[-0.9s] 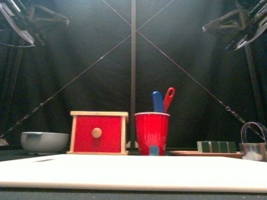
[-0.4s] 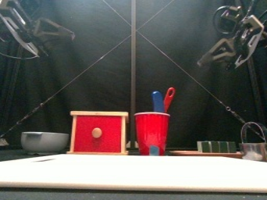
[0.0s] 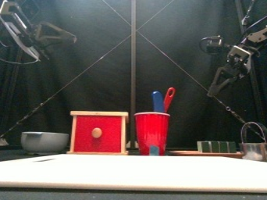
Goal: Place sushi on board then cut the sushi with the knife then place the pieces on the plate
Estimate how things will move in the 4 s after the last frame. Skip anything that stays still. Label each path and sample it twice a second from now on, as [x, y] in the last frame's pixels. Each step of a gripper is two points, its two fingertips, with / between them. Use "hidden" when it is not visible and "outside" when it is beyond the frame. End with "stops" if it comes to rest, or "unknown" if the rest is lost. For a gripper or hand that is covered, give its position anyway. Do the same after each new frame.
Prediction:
green toy sushi roll: [217, 147] [217, 147] [217, 147] [217, 147] [217, 147] [213, 138] [211, 119] [214, 106] [208, 103]
robot's left gripper: [74, 38]/[74, 38] [83, 49]/[83, 49] [85, 50]/[85, 50] [85, 51]/[85, 50] [85, 51]/[85, 51] [83, 56]/[83, 55] [83, 56]/[83, 56] [82, 59]/[82, 59] [81, 60]/[81, 60]
robot's right gripper: [209, 90]/[209, 90] [212, 105]/[210, 106] [213, 124]/[209, 122] [217, 136]/[211, 135] [217, 147]/[211, 147] [213, 140]/[211, 142] [205, 114]/[210, 122] [204, 99]/[216, 110] [194, 97]/[215, 109]

